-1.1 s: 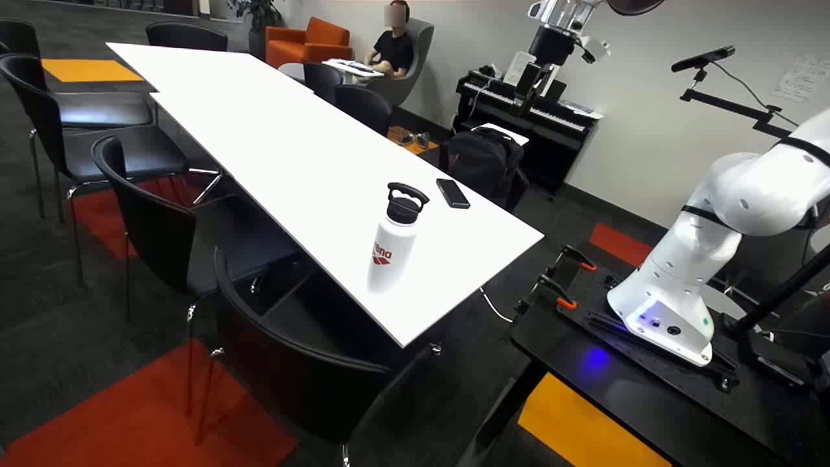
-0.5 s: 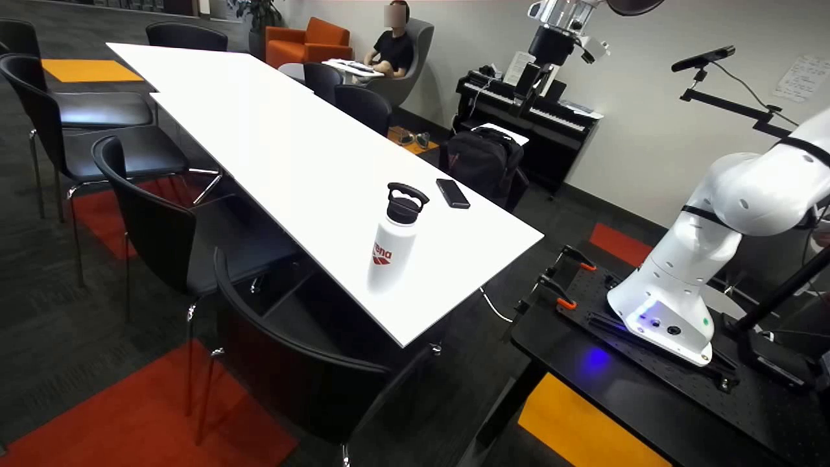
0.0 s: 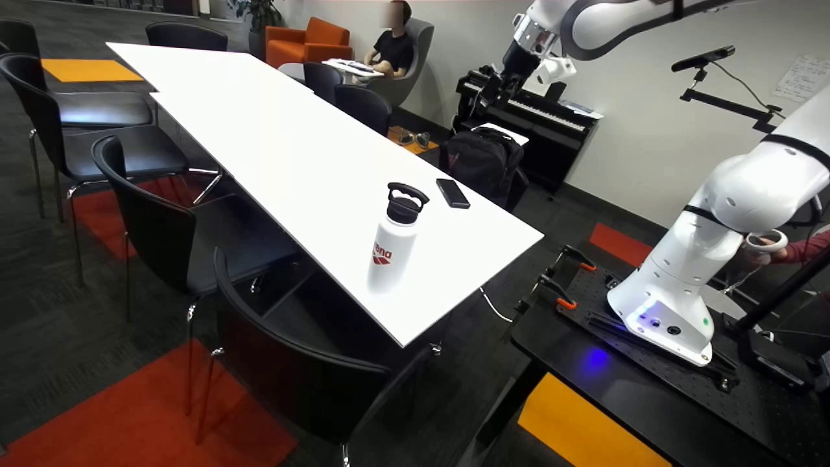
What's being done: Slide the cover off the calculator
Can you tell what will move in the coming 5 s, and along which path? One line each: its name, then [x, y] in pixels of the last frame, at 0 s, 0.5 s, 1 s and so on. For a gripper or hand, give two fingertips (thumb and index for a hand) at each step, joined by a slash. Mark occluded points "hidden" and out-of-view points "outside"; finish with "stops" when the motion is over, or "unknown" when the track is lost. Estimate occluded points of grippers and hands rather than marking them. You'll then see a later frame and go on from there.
human hand: [761, 243]/[747, 252] [763, 232]/[748, 240] outside [784, 228]/[774, 233] [754, 240]/[743, 247] [788, 225]/[776, 233] [813, 217]/[799, 224] [805, 226]/[790, 232] [799, 233]/[784, 240] [800, 237]/[786, 243] [809, 239]/[796, 246]
gripper: [498, 106]/[480, 112] [495, 126]/[473, 132] [492, 126]/[470, 131] [486, 132]/[464, 134] [467, 147]/[444, 145] [460, 153]/[438, 151] [460, 156]/[438, 154] [462, 170]/[443, 168] [452, 179]/[445, 178] [446, 184]/[446, 184] [447, 185]/[446, 185]

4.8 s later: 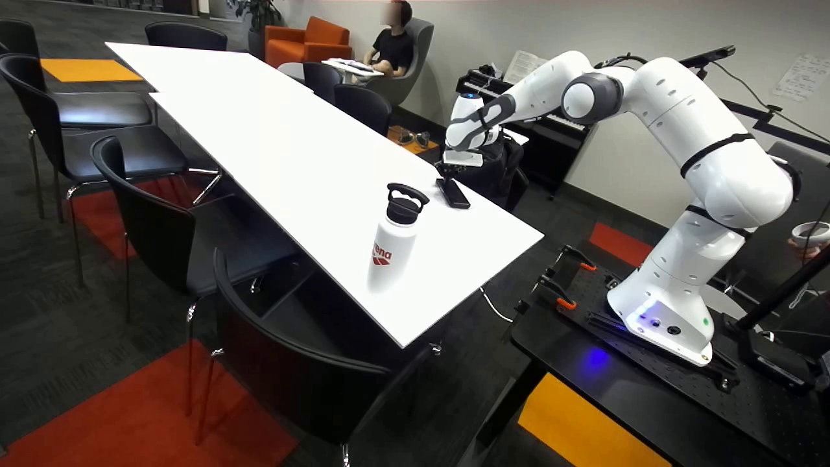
black calculator cover: [453, 193] [453, 193] [453, 195] [453, 196] [453, 197] [453, 197] [453, 197] [454, 198] [456, 203] [462, 212] [463, 214]
human hand: [804, 237]/[790, 244] [816, 242]/[804, 250] [820, 238]/[809, 246] [822, 234]/[813, 241] [825, 230]/[817, 236] outside outside outside outside outside outside
gripper: [446, 184]/[446, 184] [449, 188]/[449, 188] [451, 194]/[451, 194] [448, 198]/[448, 198] [452, 188]/[452, 188] [452, 194]/[452, 194] [453, 195]/[452, 195] [455, 200]/[455, 200] [458, 206]/[458, 206] [466, 218]/[465, 218] [463, 205]/[463, 205]

